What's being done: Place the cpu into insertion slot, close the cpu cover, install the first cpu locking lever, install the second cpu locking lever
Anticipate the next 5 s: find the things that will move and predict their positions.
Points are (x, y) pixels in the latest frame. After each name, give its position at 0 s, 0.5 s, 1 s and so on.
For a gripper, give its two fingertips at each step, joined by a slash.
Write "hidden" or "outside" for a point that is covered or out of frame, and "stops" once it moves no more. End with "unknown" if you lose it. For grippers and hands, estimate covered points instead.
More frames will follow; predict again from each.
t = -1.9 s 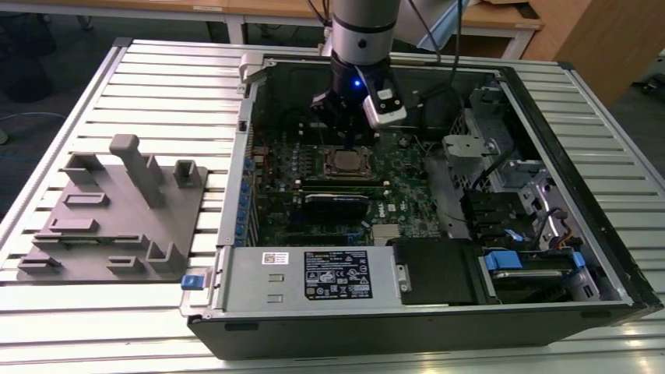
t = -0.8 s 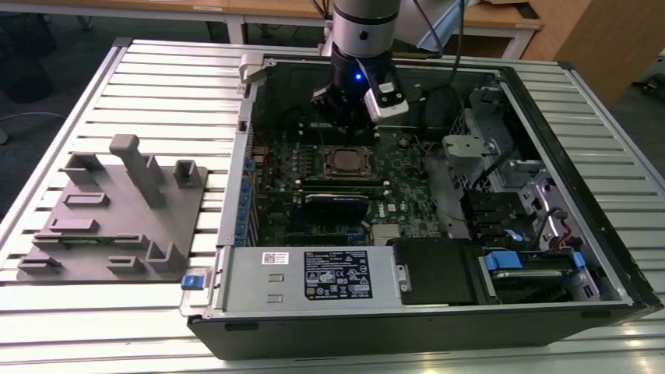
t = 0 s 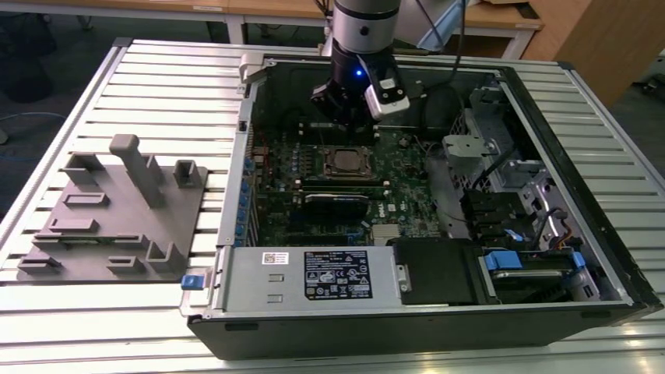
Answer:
gripper: (349, 143)/(349, 143) (350, 139)/(350, 139) (350, 139)/(350, 139) (348, 139)/(348, 139) (344, 139)/(344, 139) (342, 139)/(342, 139) (341, 139)/(341, 139) (338, 140)/(338, 140) stops

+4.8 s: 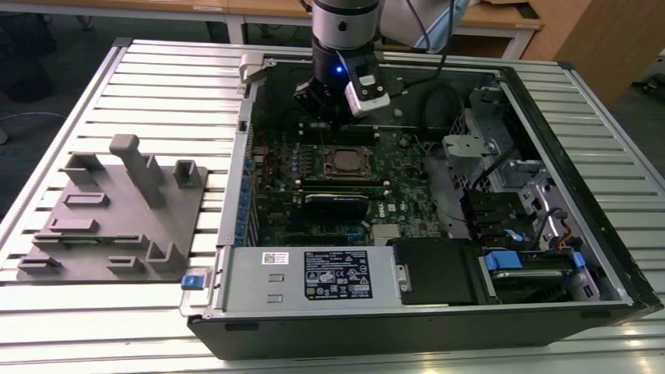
gripper: (335, 140)/(335, 140) (333, 140)/(333, 140) (332, 140)/(332, 140) (330, 140)/(330, 140) (324, 140)/(324, 140) (320, 140)/(320, 140) (317, 139)/(316, 139) (316, 139)/(316, 139) stops

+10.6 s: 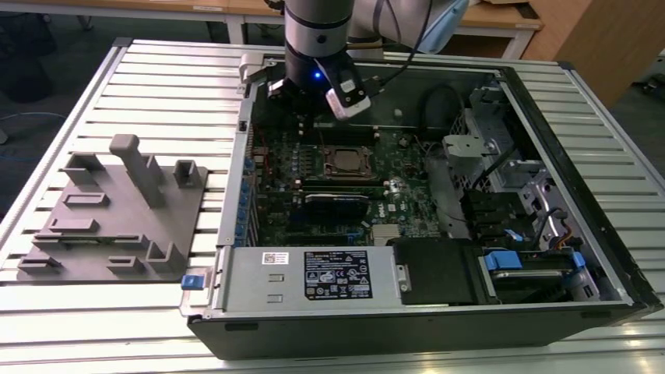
metal cpu locking lever: (321, 134) (321, 134) (321, 134) (321, 134) (321, 134) (321, 134) (322, 133) (324, 131) (337, 136) (342, 138) (342, 138)
gripper: (308, 127)/(308, 127) (308, 126)/(308, 126) (308, 124)/(308, 124) (309, 124)/(309, 124) (309, 124)/(309, 124) (310, 124)/(310, 124) (314, 124)/(314, 124) (320, 124)/(319, 124) (325, 125)/(325, 125) (330, 125)/(329, 125) (332, 125)/(332, 125)

